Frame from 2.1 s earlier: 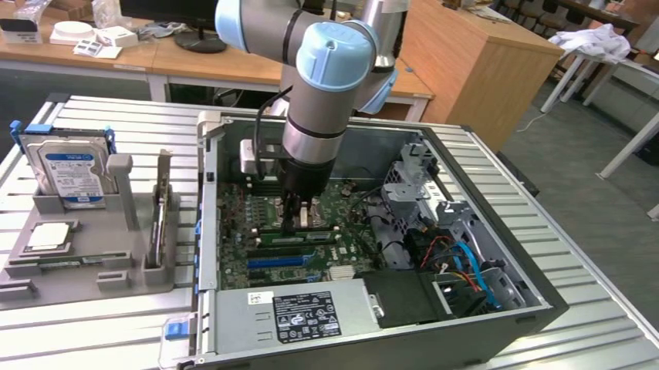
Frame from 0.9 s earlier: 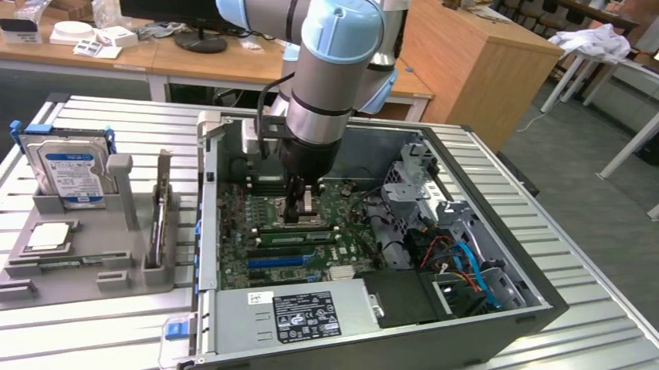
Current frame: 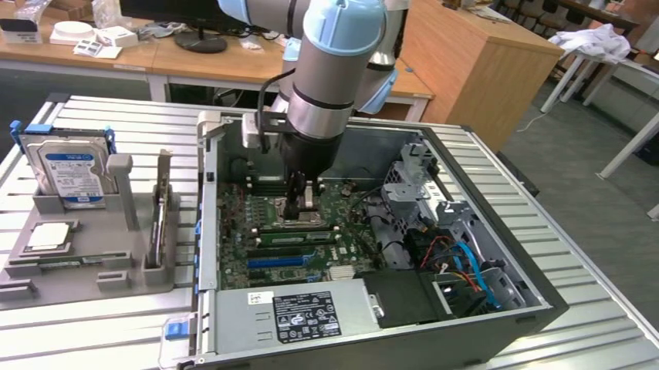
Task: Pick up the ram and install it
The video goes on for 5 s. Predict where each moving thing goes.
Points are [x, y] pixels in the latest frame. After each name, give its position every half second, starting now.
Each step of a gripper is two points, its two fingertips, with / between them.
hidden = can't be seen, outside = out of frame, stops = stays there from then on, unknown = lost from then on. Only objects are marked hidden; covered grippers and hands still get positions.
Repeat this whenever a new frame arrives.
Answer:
gripper: [289, 218]/[289, 218] [290, 214]/[290, 214] [290, 211]/[290, 211] [291, 208]/[291, 208] [292, 204]/[292, 204] [293, 200]/[293, 200] [293, 196]/[294, 196] [294, 192]/[294, 193] stops

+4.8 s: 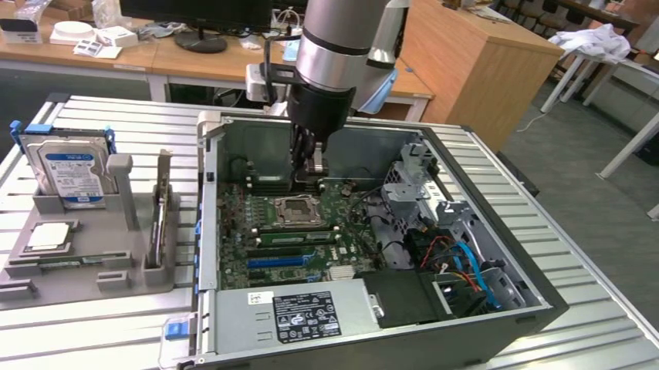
gripper: [295, 188]/[295, 189] [296, 188]/[296, 189] [303, 188]/[303, 189] [309, 188]/[309, 189] [315, 189]/[315, 189] stops

